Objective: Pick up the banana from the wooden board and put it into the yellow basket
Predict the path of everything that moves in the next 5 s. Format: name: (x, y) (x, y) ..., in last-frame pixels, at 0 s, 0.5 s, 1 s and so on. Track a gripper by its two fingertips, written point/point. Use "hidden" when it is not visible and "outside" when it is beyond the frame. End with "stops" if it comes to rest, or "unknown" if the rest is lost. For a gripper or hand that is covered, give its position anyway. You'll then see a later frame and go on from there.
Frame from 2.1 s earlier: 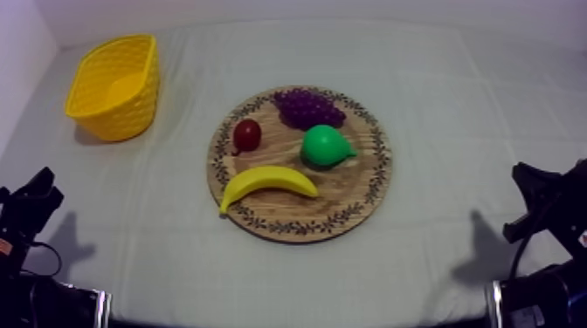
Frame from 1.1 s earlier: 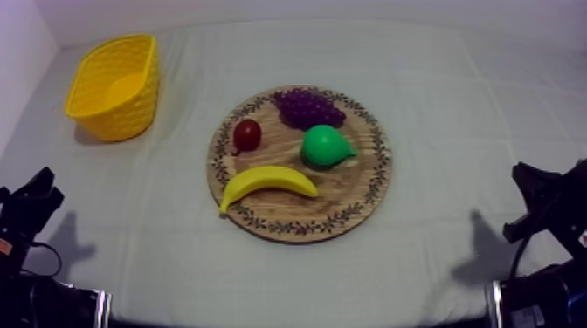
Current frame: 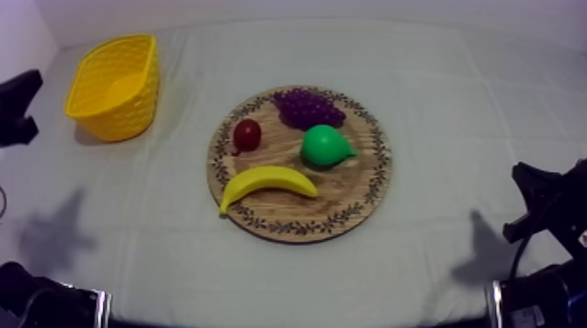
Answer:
yellow toy banana: (267, 182) (267, 182) (267, 182) (267, 182) (267, 182) (267, 182) (267, 182) (267, 182) (277, 184) (283, 181) (275, 130)
robot's left gripper: (40, 81)/(40, 81) (98, 18)/(98, 18) (176, 46)/(176, 46) (212, 101)/(213, 102) (218, 143)/(222, 153) (214, 117)/(244, 169) (218, 147)/(245, 191) (236, 167)/(261, 203) (254, 177)/(276, 204) (251, 181)/(269, 199) (259, 161)/(276, 177)

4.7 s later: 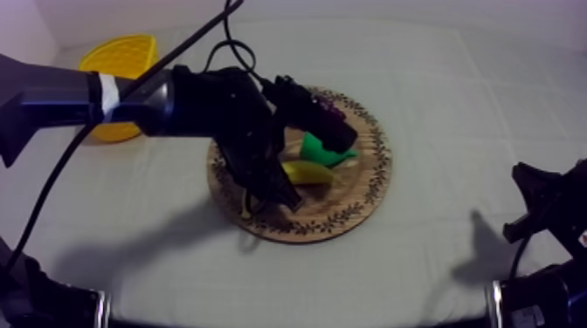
yellow toy banana: (283, 178) (270, 98) (219, 83) (160, 85) (113, 87) (115, 89) (116, 91) stops
robot's left gripper: (254, 179)/(271, 195) (248, 123)/(266, 138) (143, 22)/(164, 30) (90, 62)/(109, 63) (101, 89)/(118, 89) (104, 96)/(123, 95) (92, 101)/(112, 99) (95, 64)/(96, 64) (56, 129)/(56, 129) (63, 178)/(63, 178) (66, 178)/(67, 178)

